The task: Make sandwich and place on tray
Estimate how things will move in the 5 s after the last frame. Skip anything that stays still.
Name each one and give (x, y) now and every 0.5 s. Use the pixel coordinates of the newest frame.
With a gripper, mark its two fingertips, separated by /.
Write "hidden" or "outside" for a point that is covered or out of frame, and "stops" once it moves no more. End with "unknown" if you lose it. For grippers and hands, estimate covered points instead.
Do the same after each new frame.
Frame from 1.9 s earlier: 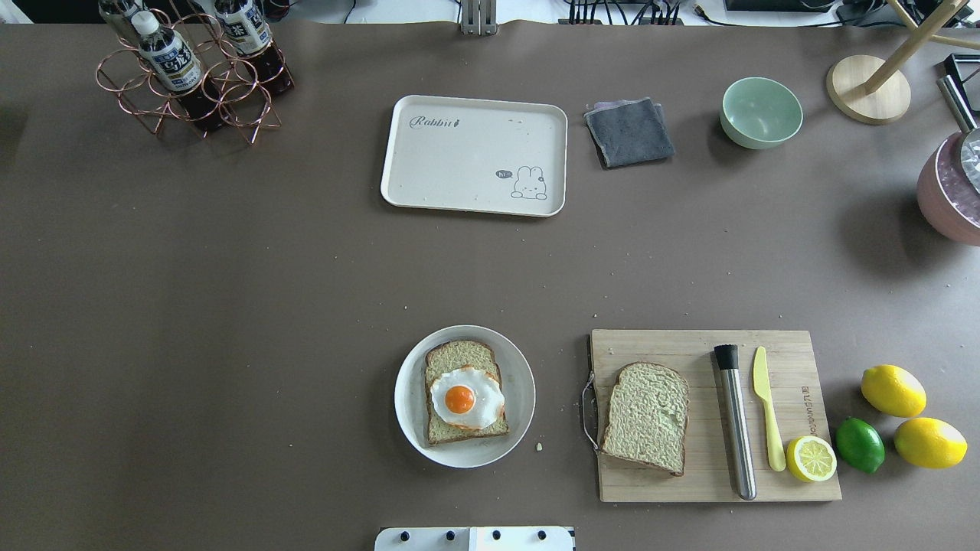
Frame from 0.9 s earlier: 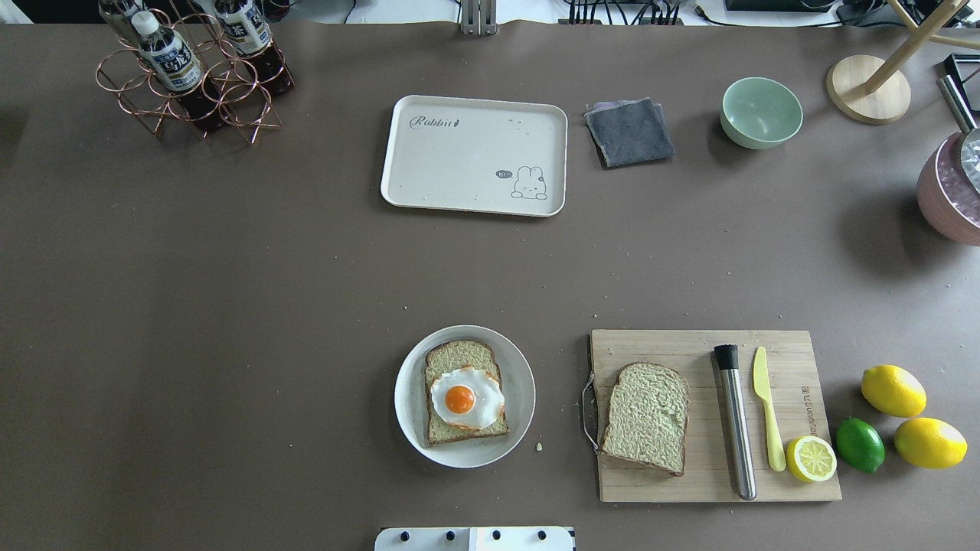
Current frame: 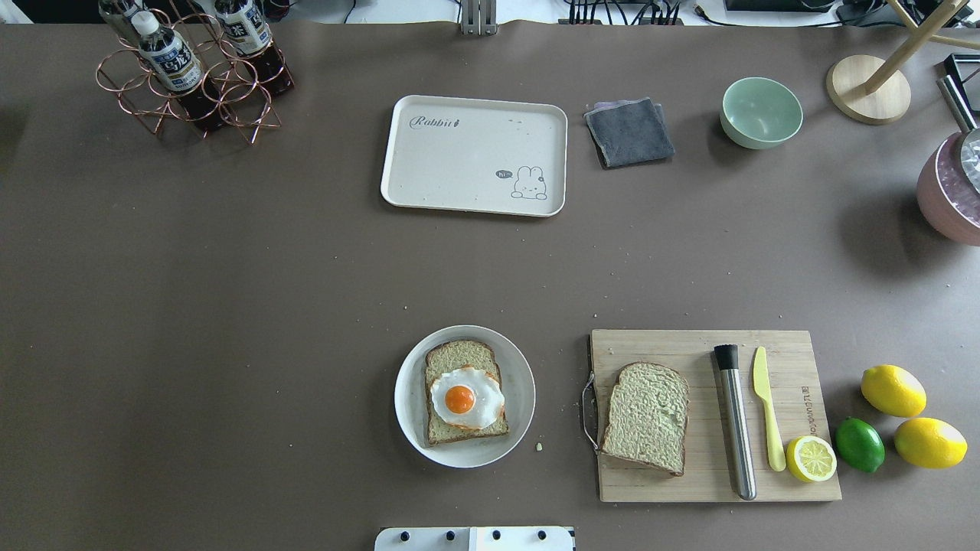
robot's left gripper: outside outside outside outside outside outside outside outside outside (18, 169)/(70, 169) (133, 223)/(183, 217)
robot's right gripper: outside outside outside outside outside outside outside (955, 148)/outside (868, 146)/(921, 139) (784, 175)/(831, 179) (742, 252)/(791, 258)

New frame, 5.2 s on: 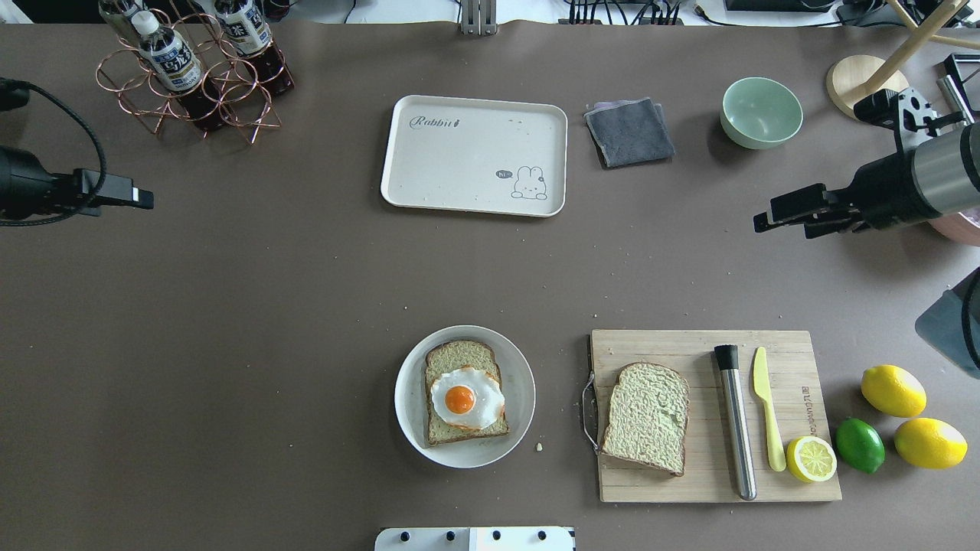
plain bread slice: (646, 418) (646, 418) (646, 418) (646, 418) (646, 418) (646, 418) (644, 416) (620, 395) (557, 350) (483, 353) (461, 378)
robot's left gripper: (160, 239)/(211, 233) (172, 245)/(223, 238) (174, 244)/(224, 238) (176, 243)/(227, 237) (181, 241)/(232, 235) (182, 240)/(233, 234) (184, 240)/(235, 234) (189, 238)/(239, 232) (195, 235)/(245, 229) stops
robot's right gripper: (705, 291)/(756, 296) (655, 356)/(707, 357) (652, 393)/(693, 392) (662, 414)/(702, 411) (668, 412)/(695, 410) (665, 416)/(692, 413) (667, 413)/(674, 413) (668, 381)/(671, 381) (589, 338)/(592, 339) (514, 349)/(516, 349) (494, 371)/(496, 371)

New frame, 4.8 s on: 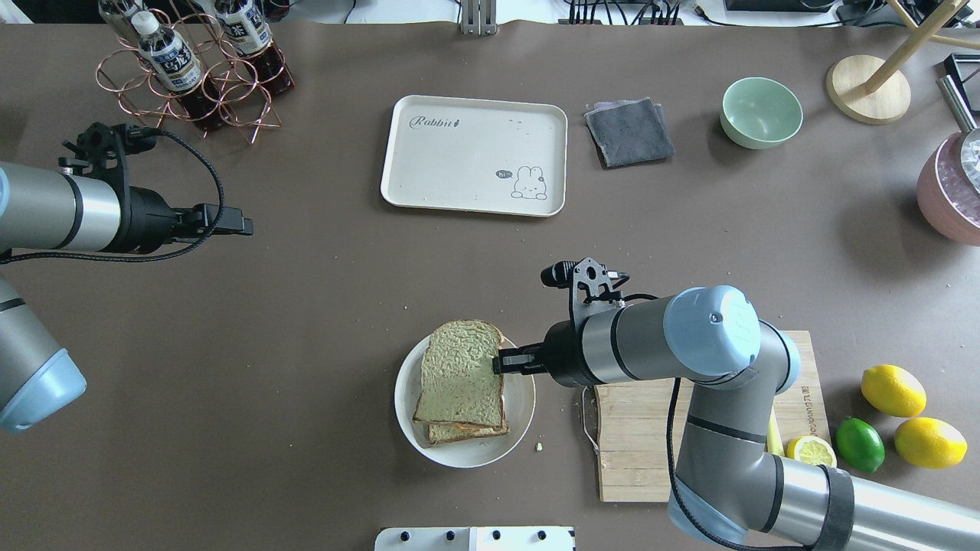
plain bread slice: (461, 375) (462, 383) (463, 387) (465, 387) (465, 387) (465, 387) (465, 387) (465, 387) (465, 387) (468, 380) (463, 354)
round white plate: (465, 396) (465, 396) (465, 396) (465, 396) (465, 396) (465, 396) (465, 396) (465, 396) (465, 396) (467, 389) (463, 363)
bread slice with fried egg: (465, 393) (465, 393) (465, 393) (465, 393) (465, 393) (465, 393) (465, 393) (465, 393) (465, 393) (468, 386) (463, 361)
robot's left gripper: (199, 233)/(249, 226) (198, 233)/(248, 226) (198, 232)/(248, 225) (209, 228)/(259, 221) (253, 242)/(303, 230) (327, 311)/(376, 299) (368, 361)/(410, 353) (378, 391)/(414, 386) (397, 398)/(410, 396) (398, 387)/(399, 387) (390, 353)/(391, 353)
robot's right gripper: (498, 363)/(501, 363) (495, 376)/(498, 375) (487, 376)/(510, 373) (490, 349)/(542, 345) (535, 287)/(588, 291) (595, 234)/(648, 244) (621, 230)/(673, 240) stops

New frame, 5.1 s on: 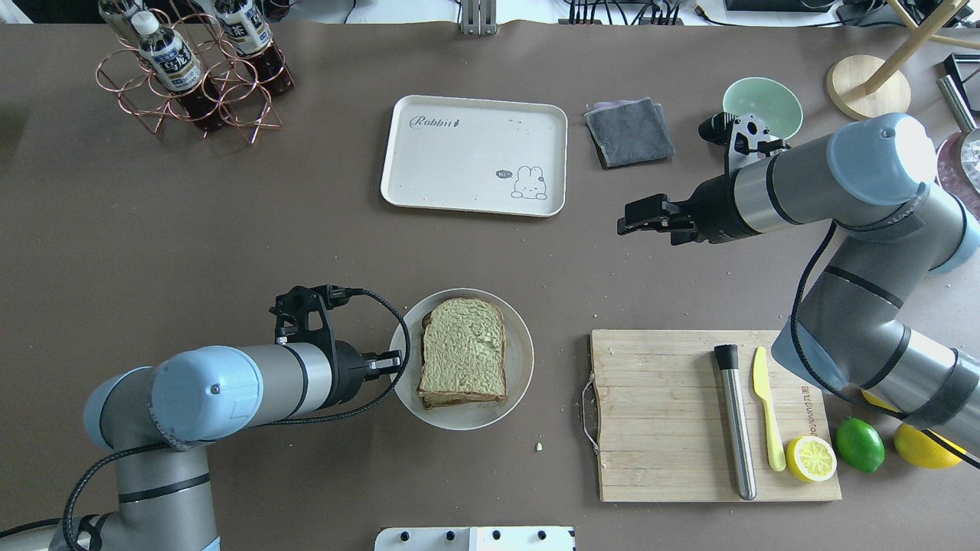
plain bread slice: (462, 349) (462, 271) (478, 163) (472, 137) (473, 125) (472, 131) stops
round white plate: (462, 358) (459, 282) (477, 174) (470, 147) (470, 134) (469, 141) stops
bread slice with fried egg: (462, 357) (462, 282) (478, 177) (472, 150) (473, 137) (472, 143) stops
robot's left gripper: (389, 343)/(390, 343) (393, 261)/(394, 261) (420, 202)/(421, 201) (415, 172)/(416, 171) (418, 165)/(420, 164) (405, 177)/(433, 158) (365, 163)/(407, 137) (350, 169)/(394, 140) (306, 183)/(353, 152) (222, 174)/(277, 158) outside/(55, 121)
robot's right gripper: (621, 229)/(670, 239) (620, 229)/(669, 239) (621, 228)/(671, 239) (622, 225)/(671, 237) (623, 222)/(673, 234) (623, 221)/(673, 233) (619, 212)/(668, 224) (623, 193)/(673, 207) (688, 170)/(737, 188) (859, 185)/(917, 186) outside

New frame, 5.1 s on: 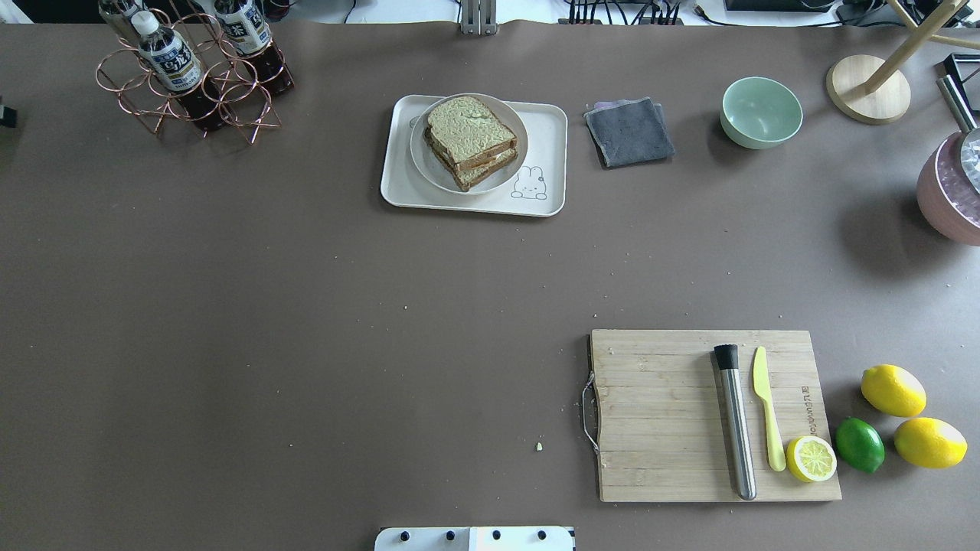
robot's left gripper: outside/(7, 117) outside outside outside outside stops

